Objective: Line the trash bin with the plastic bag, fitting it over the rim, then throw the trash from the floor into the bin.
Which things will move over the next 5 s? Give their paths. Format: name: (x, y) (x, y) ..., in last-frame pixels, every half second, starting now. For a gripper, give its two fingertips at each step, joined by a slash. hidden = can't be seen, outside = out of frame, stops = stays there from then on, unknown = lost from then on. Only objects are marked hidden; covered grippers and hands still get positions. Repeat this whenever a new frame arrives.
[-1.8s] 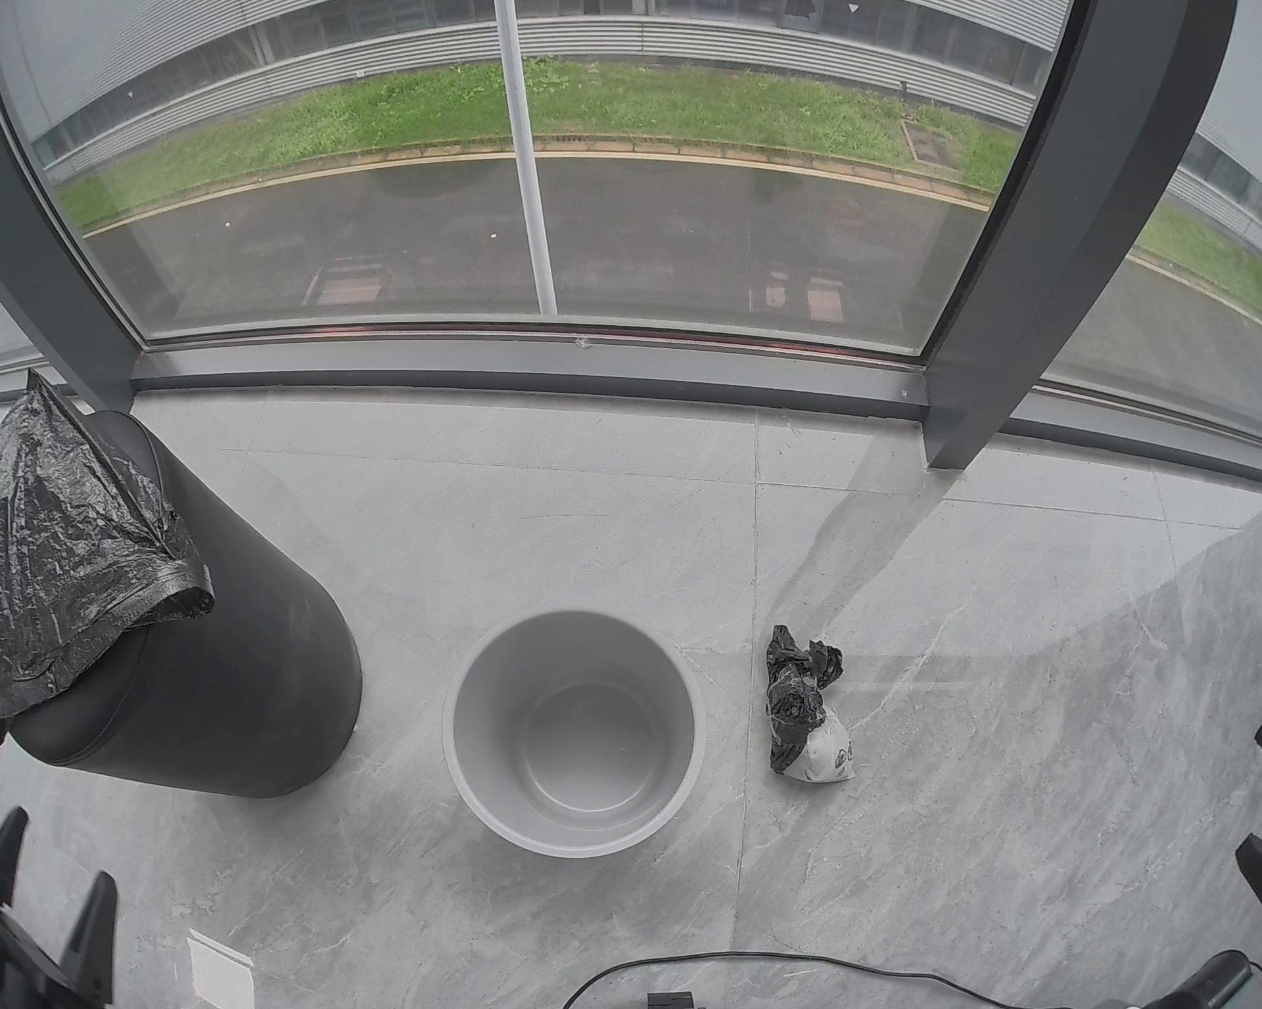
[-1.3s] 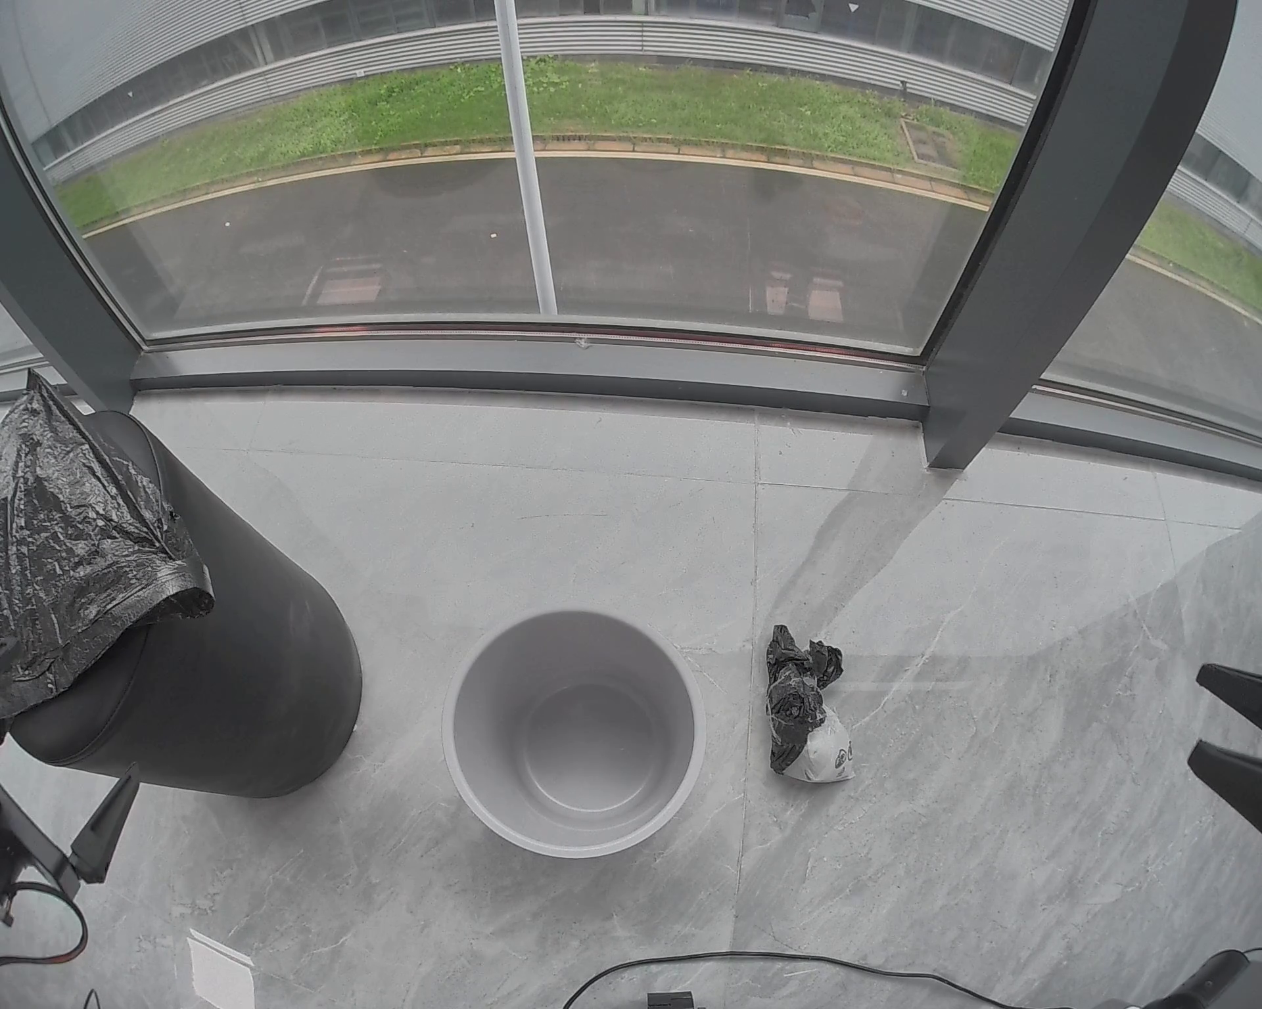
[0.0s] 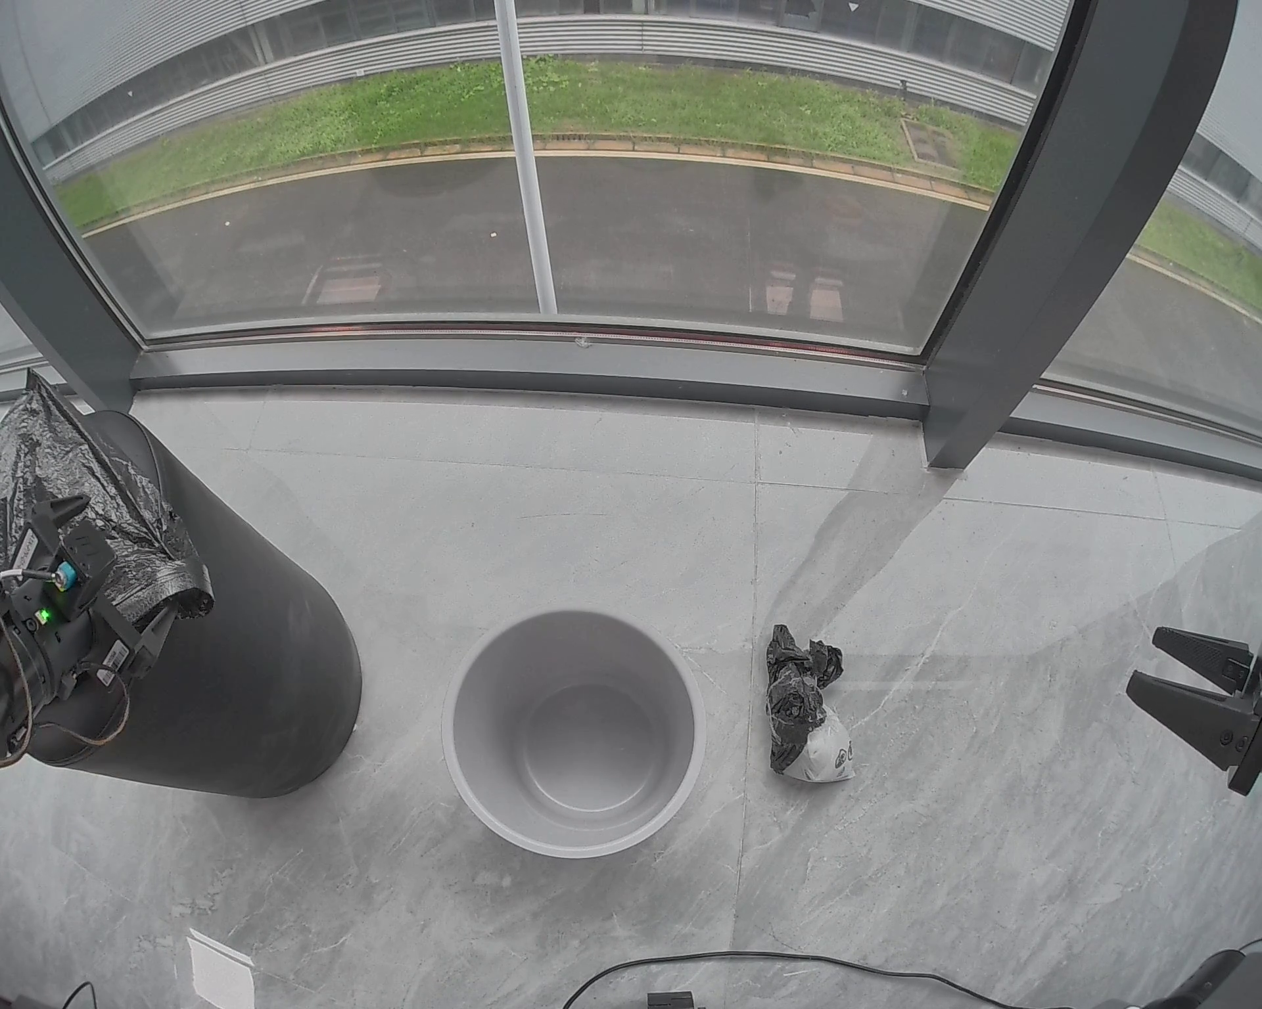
black plastic bag: (83, 552) (83, 549) (69, 538) (59, 547) (103, 497) (297, 443) (474, 394) (451, 353) (437, 343) (414, 335) (439, 392)
robot's left gripper: (97, 512)/(176, 609) (106, 473)/(184, 557) (146, 509)/(150, 513) (146, 405)/(150, 406) (187, 326)/(190, 321) (358, 205)/(361, 197) (474, 144)/(479, 135) (497, 129)/(502, 121) (478, 125)/(483, 115) (466, 125)/(471, 116) (455, 130)/(460, 121)
robot's right gripper: (1139, 678)/(1160, 635) (1139, 676)/(1160, 635) (1137, 683)/(1158, 641) (1140, 681)/(1161, 638) (1154, 681)/(1170, 634) (1135, 662)/(1122, 608) (765, 620)/(871, 587) (510, 676)/(655, 638) (474, 609)/(611, 585) (495, 556)/(591, 535) (568, 619)/(573, 618)

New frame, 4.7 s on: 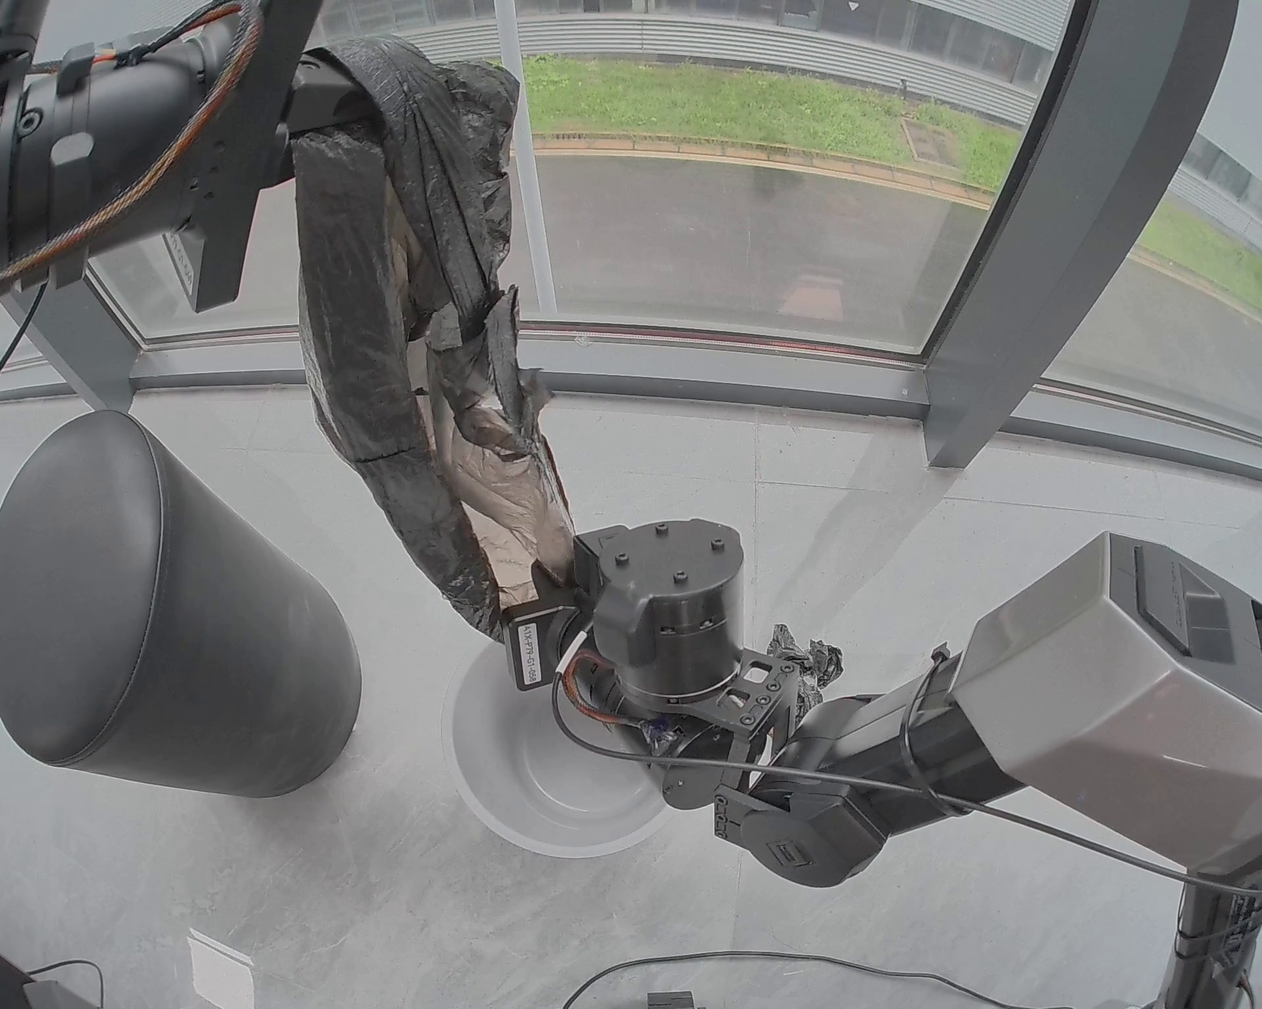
black plastic bag: (424, 345) (450, 424) (529, 641) (552, 697) (560, 702) (559, 668) (556, 667) (563, 691) (570, 714) (576, 734) (584, 743)
robot's left gripper: (466, 125)/(471, 115) (445, 186)/(449, 177) (450, 395)/(452, 389) (459, 519)/(461, 514) (470, 520)/(472, 515) (482, 517)/(484, 512) (480, 520)/(482, 516) (480, 529)/(482, 525) (477, 594)/(479, 591) (459, 643)/(461, 640) (440, 666)/(443, 664)
robot's right gripper: (539, 569)/(552, 566) (592, 684)/(596, 682) (609, 852)/(613, 849) (645, 931)/(648, 928) (626, 865)/(630, 863) (588, 789)/(591, 788) (578, 747)/(581, 746) (583, 745)/(586, 744) (625, 762)/(628, 761) (652, 791)/(655, 790) (664, 772)/(667, 770)

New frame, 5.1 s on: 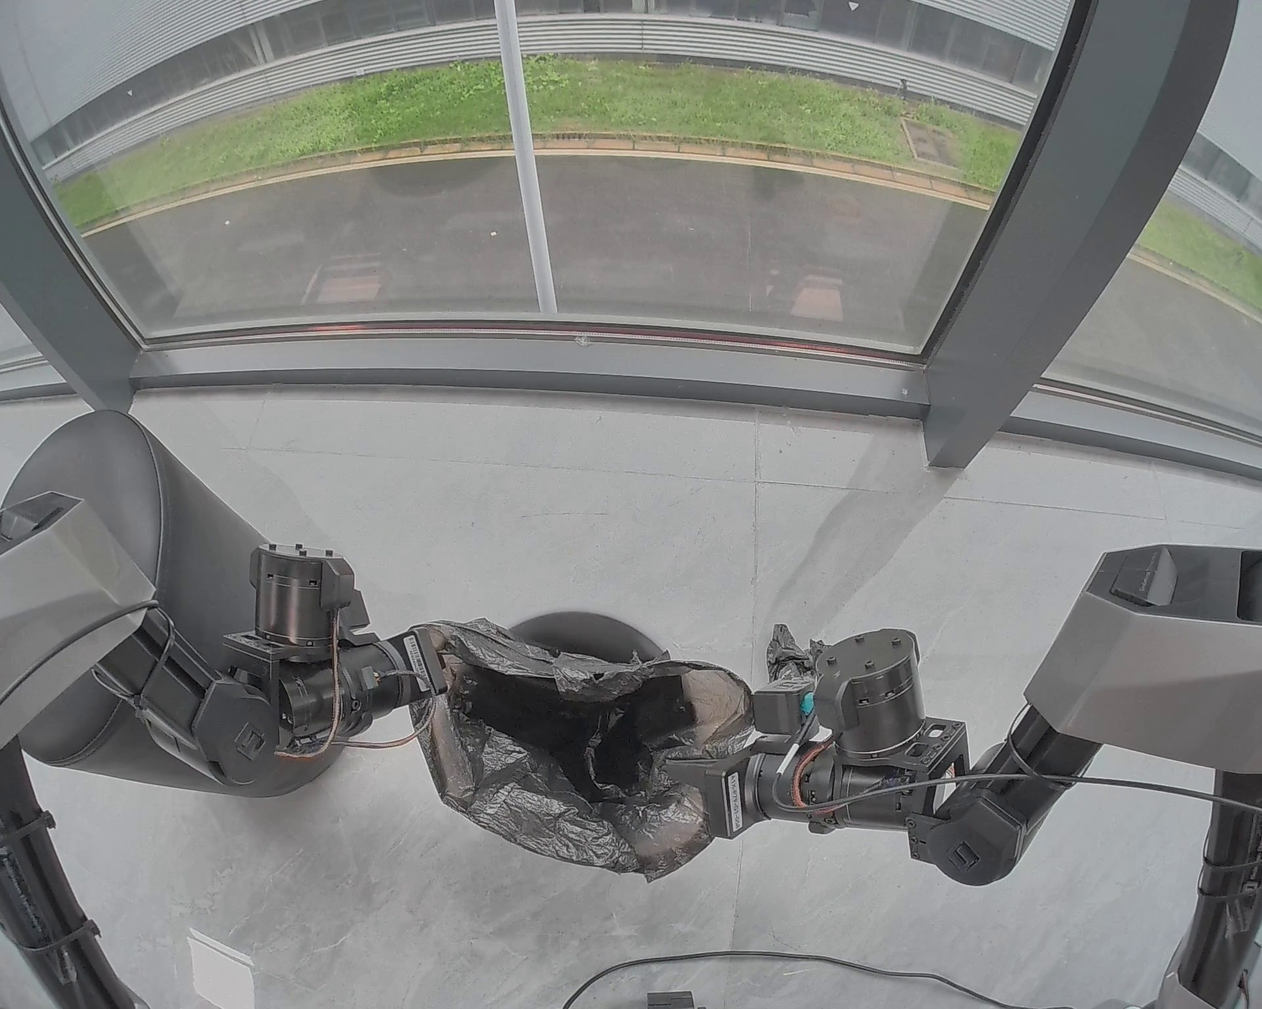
black plastic bag: (586, 745) (590, 753) (590, 765) (587, 768) (584, 775) (585, 764) (586, 753) (591, 753) (603, 753) (586, 758) (585, 756)
grey round trash bin: (574, 733) (574, 733) (574, 733) (574, 733) (574, 733) (575, 733) (576, 733) (582, 735) (617, 737) (589, 750) (588, 749)
robot's left gripper: (442, 672)/(445, 671) (450, 693)/(453, 692) (442, 731)/(445, 729) (439, 736)/(443, 735) (441, 732)/(444, 731) (441, 736)/(444, 735) (442, 712)/(446, 710) stops
robot's right gripper: (671, 768)/(674, 766) (686, 769)/(689, 768) (687, 777)/(690, 776) (682, 803)/(685, 801) (682, 819)/(685, 817) (685, 808)/(688, 806) (682, 756)/(685, 755) (694, 748)/(697, 746) (676, 759)/(730, 737) (672, 761)/(756, 724) (663, 721)/(753, 679)

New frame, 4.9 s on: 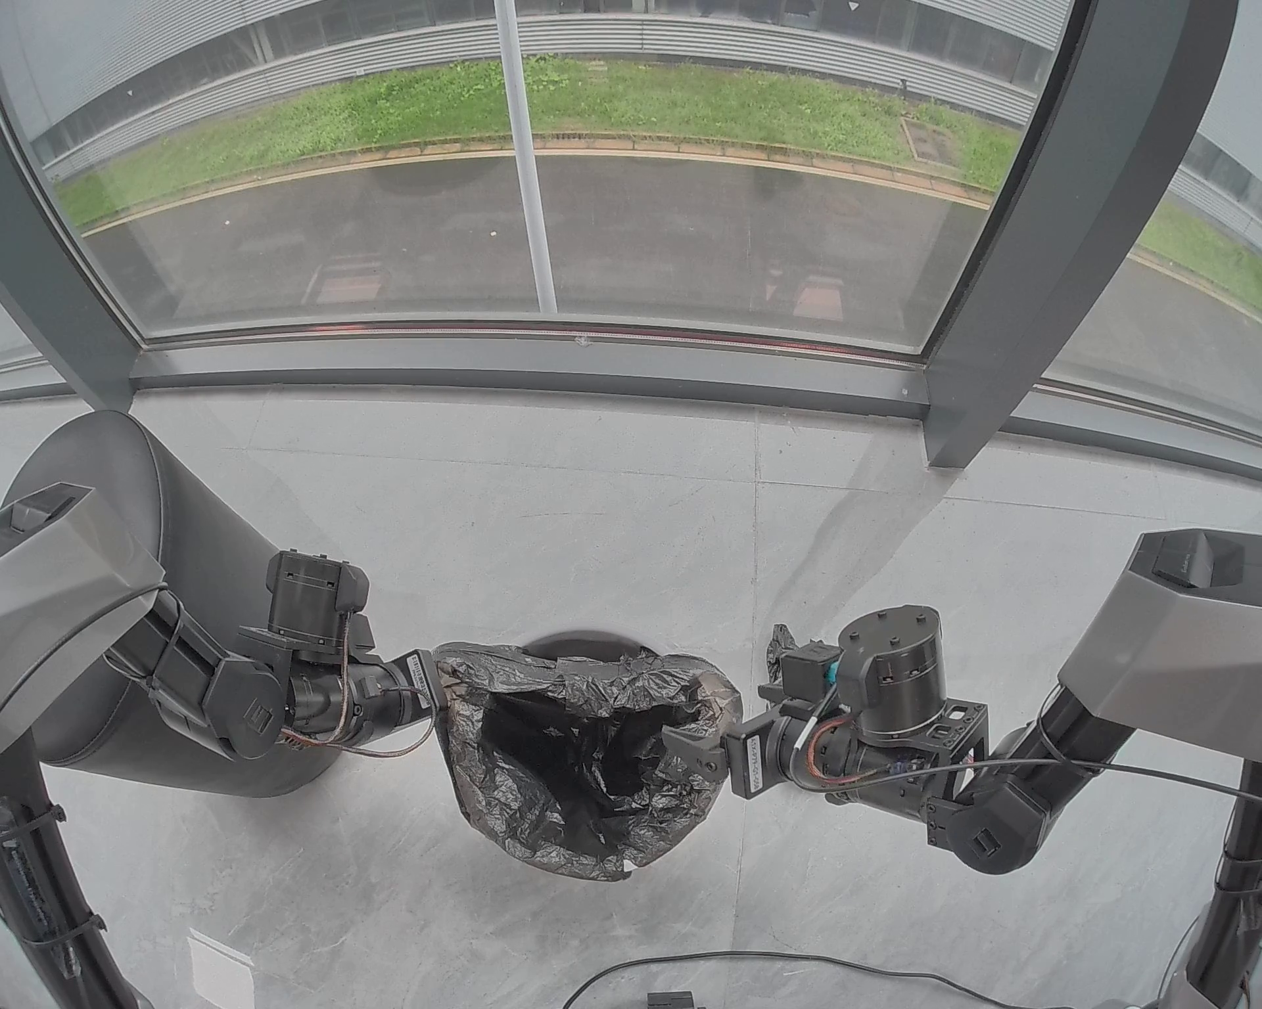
black plastic bag: (586, 757) (584, 754) (580, 745) (576, 734) (572, 725) (572, 724) (575, 717) (579, 709) stops
grey round trash bin: (588, 749) (588, 749) (587, 739) (585, 724) stops
robot's left gripper: (445, 709)/(448, 708) (442, 695)/(445, 693) (436, 681)/(439, 679) (433, 679)/(437, 677) (433, 681)/(437, 679) (438, 682)/(441, 680) (438, 682)/(441, 680) (441, 664)/(445, 662) (450, 652)/(453, 650) stops
robot's right gripper: (670, 733)/(760, 693) (596, 680)/(687, 624) (529, 687)/(614, 629) (544, 693)/(628, 635) (552, 667)/(639, 611) (566, 656)/(654, 600) (579, 619)/(668, 568) (586, 587)/(677, 541) (604, 560)/(695, 523) stops

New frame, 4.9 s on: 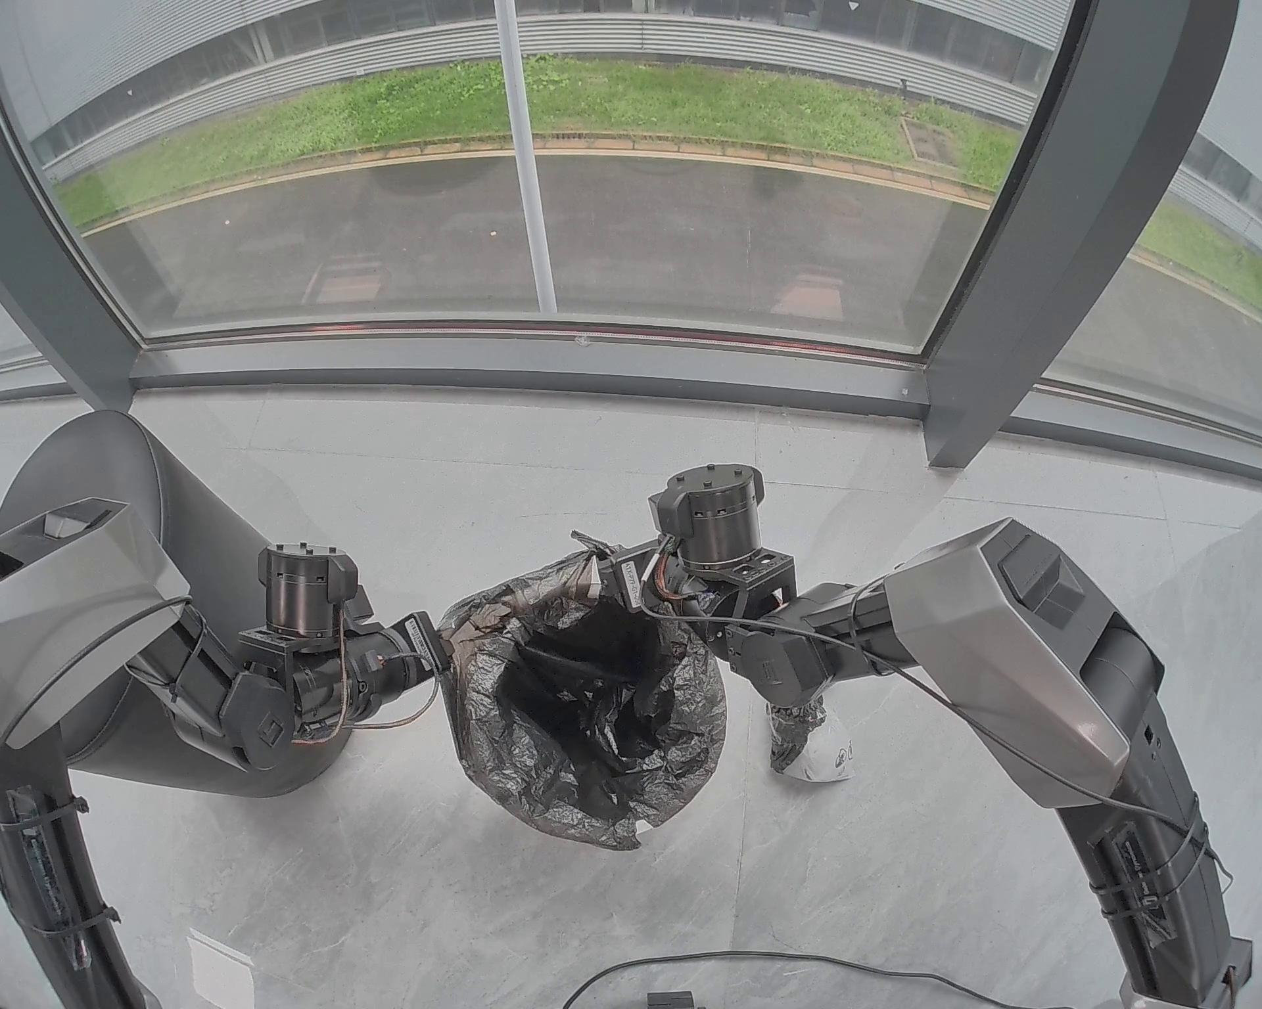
robot's left gripper: (452, 659)/(455, 657) (453, 652)/(457, 650) (436, 664)/(476, 642) (421, 669)/(489, 631) (421, 671)/(489, 633) (424, 675)/(491, 633) (422, 648)/(485, 600) (435, 678)/(498, 634) stops
robot's right gripper: (605, 553)/(695, 522) (601, 552)/(692, 522) (600, 552)/(691, 522) (599, 553)/(691, 528) (586, 568)/(681, 540) (565, 594)/(663, 569) (572, 603)/(672, 582) (604, 618)/(701, 599) (538, 676)/(636, 647) (522, 678)/(613, 652) (515, 674)/(603, 651)

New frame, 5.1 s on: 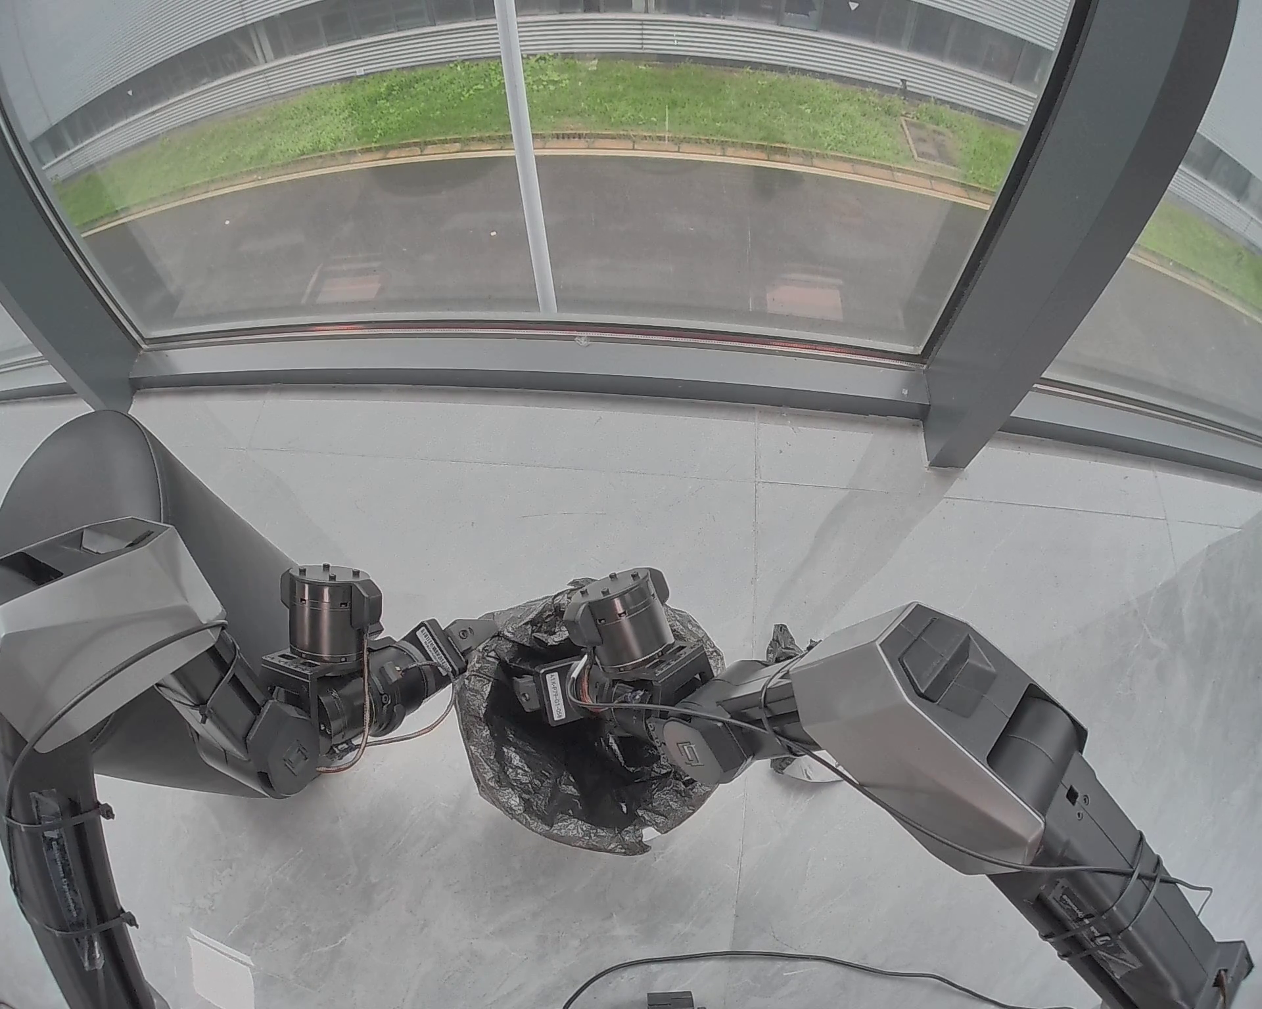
robot's left gripper: (433, 689)/(496, 640) (436, 689)/(500, 640) (415, 683)/(479, 628) (386, 658)/(452, 606) (369, 659)/(434, 608) stops
robot's right gripper: (519, 679)/(605, 656) (530, 697)/(616, 674) (556, 735)/(655, 703) (674, 754)/(779, 718) (772, 717)/(860, 687) (776, 687)/(852, 650) (758, 629)/(837, 606) (772, 770)/(845, 743) (814, 823)/(885, 791) (793, 739)/(867, 713) (769, 746)/(840, 720)

